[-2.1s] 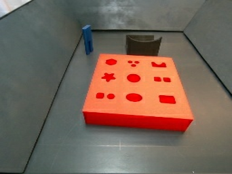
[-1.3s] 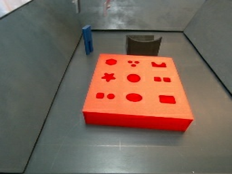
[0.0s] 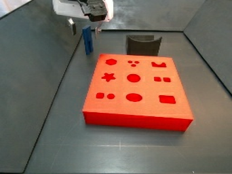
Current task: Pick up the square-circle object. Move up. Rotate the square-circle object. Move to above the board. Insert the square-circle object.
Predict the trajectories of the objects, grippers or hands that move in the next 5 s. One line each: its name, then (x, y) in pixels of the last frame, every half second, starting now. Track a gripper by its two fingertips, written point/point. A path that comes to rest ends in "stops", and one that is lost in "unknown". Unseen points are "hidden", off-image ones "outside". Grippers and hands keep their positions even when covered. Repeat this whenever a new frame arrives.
blue two-pronged square-circle peg: (88, 39) (87, 39) (86, 40) (85, 40) (83, 27) (95, 13) (100, 0) (99, 0) (100, 0) (99, 6) (100, 22)
gripper: (97, 38)/(77, 35) (92, 37)/(83, 36) (92, 38)/(83, 36) (91, 38)/(82, 37) (90, 25)/(80, 24) (102, 9)/(91, 8) outside outside outside (107, 2)/(95, 2) (107, 19)/(97, 19)

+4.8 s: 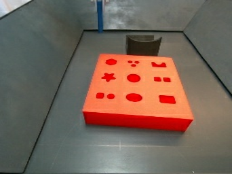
blue two-pronged square-circle peg: (100, 15) (101, 31) (101, 36) (101, 40) stops
gripper: (107, 13)/(96, 13) (107, 29)/(97, 29) (108, 37)/(98, 37) (114, 35)/(92, 34) (114, 19)/(91, 19) (113, 19)/(91, 17) (111, 21)/(93, 16) (108, 22)/(96, 15) (104, 22)/(99, 15) (101, 23)/(102, 15) (101, 33)/(102, 24)

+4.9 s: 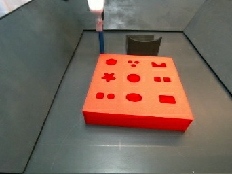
blue two-pronged square-circle peg: (101, 41) (101, 41) (102, 32) (103, 16) (103, 3) (106, 0) hidden hidden hidden hidden (114, 0)
gripper: (101, 30)/(102, 21) (101, 44)/(102, 34) (103, 35)/(103, 31) (103, 18)/(104, 14) outside outside outside outside outside outside outside

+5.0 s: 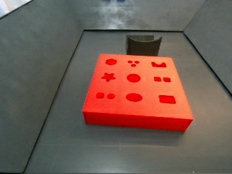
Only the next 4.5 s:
blue two-pronged square-circle peg: (114, 0) (109, 13) (105, 37) (104, 59) (103, 70) (103, 74) (102, 76) (103, 76) (104, 83) (105, 88)
gripper: outside (124, 9)/(103, 9) (117, 42)/(97, 41) (116, 63)/(97, 63) (113, 78)/(95, 77) (113, 79)/(96, 78) (112, 80)/(95, 79) (113, 80)/(96, 80) (116, 87)/(99, 86) (115, 93)/(99, 92)

